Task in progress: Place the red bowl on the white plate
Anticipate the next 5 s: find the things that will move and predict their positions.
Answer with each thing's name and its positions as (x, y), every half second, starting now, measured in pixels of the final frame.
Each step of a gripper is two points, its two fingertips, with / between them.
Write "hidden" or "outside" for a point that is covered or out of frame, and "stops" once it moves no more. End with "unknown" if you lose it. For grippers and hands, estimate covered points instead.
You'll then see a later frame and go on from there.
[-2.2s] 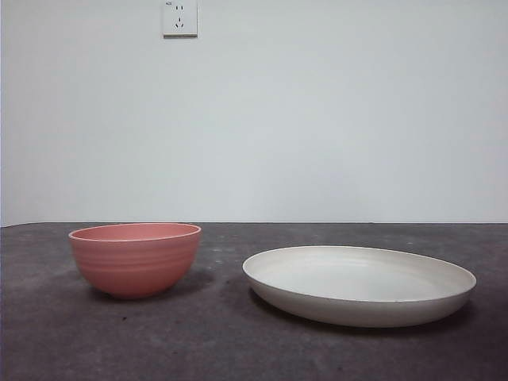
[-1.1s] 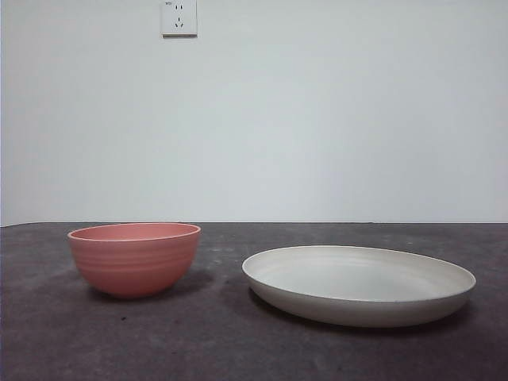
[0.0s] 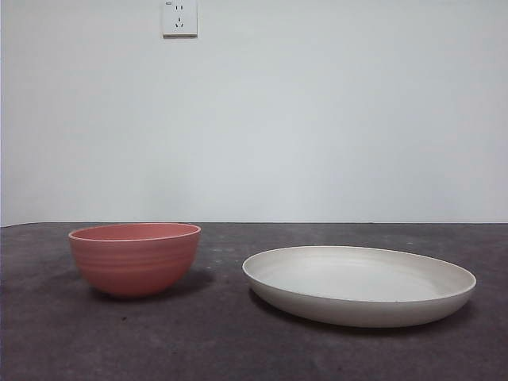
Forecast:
red bowl: (134, 260) (134, 260) (134, 260) (134, 260) (134, 260) (134, 260) (134, 260) (134, 260) (134, 260) (139, 245) (171, 218)
left gripper: outside outside outside outside outside (27, 170)/(103, 133) (54, 238)/(130, 219) (60, 251)/(126, 240) (71, 261)/(102, 252) (82, 242)/(97, 237) (116, 208)/(129, 205)

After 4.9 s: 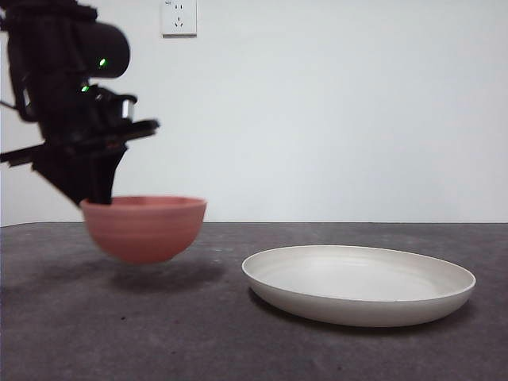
red bowl: (144, 229) (240, 194) (343, 240) (357, 260) stops
left gripper: (89, 219)/(102, 216) (185, 183)/(197, 180) (282, 229)/(293, 226) (294, 255)/(309, 250) (266, 183)/(347, 163) outside outside outside outside outside outside
right gripper: outside outside outside outside outside outside outside outside outside (435, 2)/(506, 75) (432, 93)/(505, 152)

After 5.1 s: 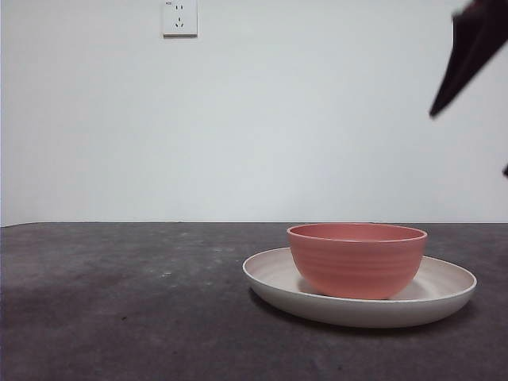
red bowl: (357, 260) (357, 260) (357, 260) (353, 247) (273, 203) (230, 237) (230, 259) (236, 259) stops
white plate: (359, 286) (359, 286) (359, 286) (356, 272) (272, 227) (228, 262) (229, 284) (235, 283) stops
right gripper: (431, 117)/(504, 172) (421, 217)/(476, 261) (423, 271)/(455, 280) (429, 265)/(439, 268) (349, 219)/(358, 221) (312, 251)/(321, 253) (312, 231)/(337, 245) (315, 162)/(367, 197) (349, 28)/(408, 90) (399, 0)/(443, 39) (438, 0)/(462, 30)

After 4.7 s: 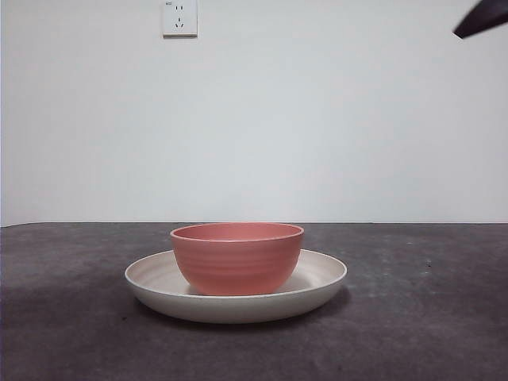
right gripper: (421, 0)/(455, 34) (449, 0)/(467, 27) outside outside outside outside outside outside outside outside outside

